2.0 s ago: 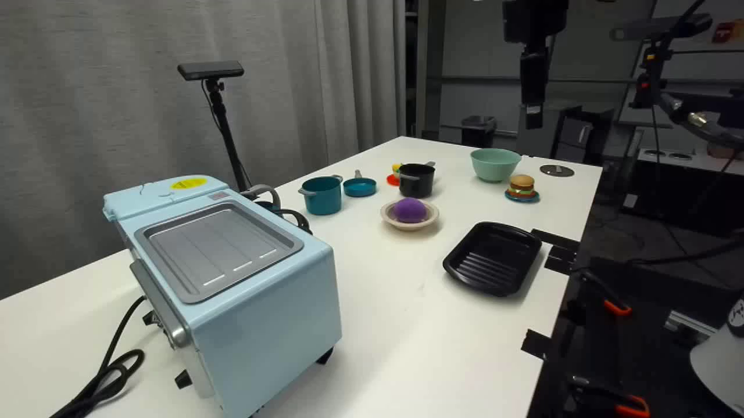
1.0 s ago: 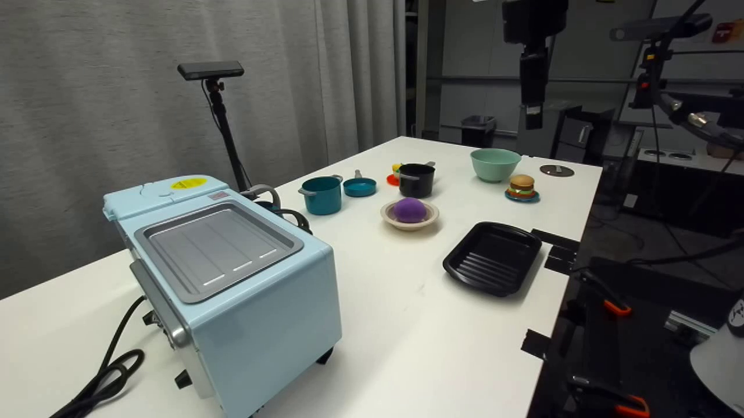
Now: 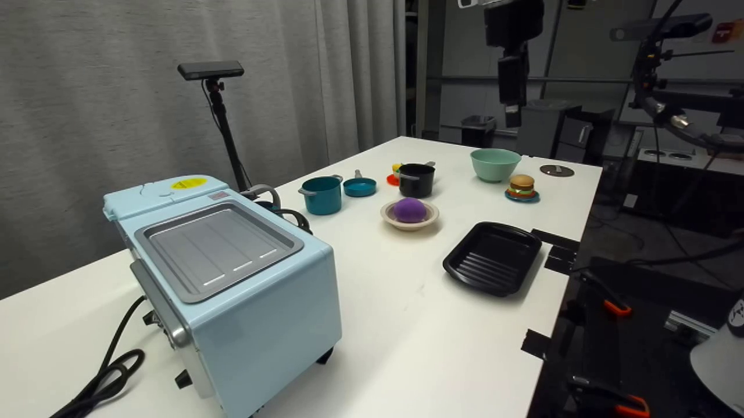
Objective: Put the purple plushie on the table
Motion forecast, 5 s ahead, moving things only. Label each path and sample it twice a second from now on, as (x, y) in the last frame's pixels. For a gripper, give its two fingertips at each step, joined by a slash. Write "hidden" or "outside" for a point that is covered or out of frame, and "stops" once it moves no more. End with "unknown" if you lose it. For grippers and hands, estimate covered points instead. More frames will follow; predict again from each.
purple plushie: (409, 210) (409, 210) (409, 210) (409, 210) (410, 210) (416, 207) (418, 204) (414, 197) (416, 195) (411, 203) (410, 204)
gripper: (520, 105)/(514, 124) (475, 120)/(463, 134) (431, 149)/(414, 161) (417, 174)/(399, 187) (415, 195)/(395, 208) (433, 200)/(414, 215) (432, 206)/(418, 217) (424, 203)/(419, 207) (429, 192)/(415, 204) (427, 185)/(408, 201) (425, 189)/(406, 205)

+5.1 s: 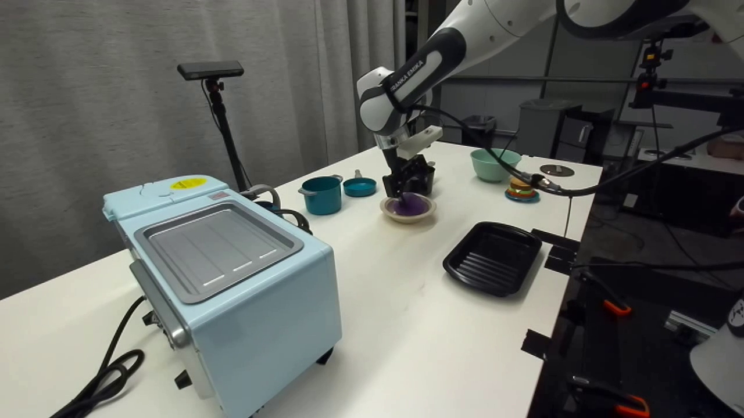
purple plushie: (410, 204) (412, 201) (403, 192) (392, 144) (377, 121) (370, 141) (370, 181) (370, 221) (370, 238) stops
gripper: (425, 190)/(406, 206) (425, 196)/(410, 209) (412, 191)/(406, 196) (399, 145)/(394, 147) (387, 115)/(382, 116) (366, 147)/(361, 148) (373, 205)/(368, 206) (378, 231)/(373, 233) (383, 233)/(370, 237) (391, 211)/(366, 218) (399, 178)/(375, 182)

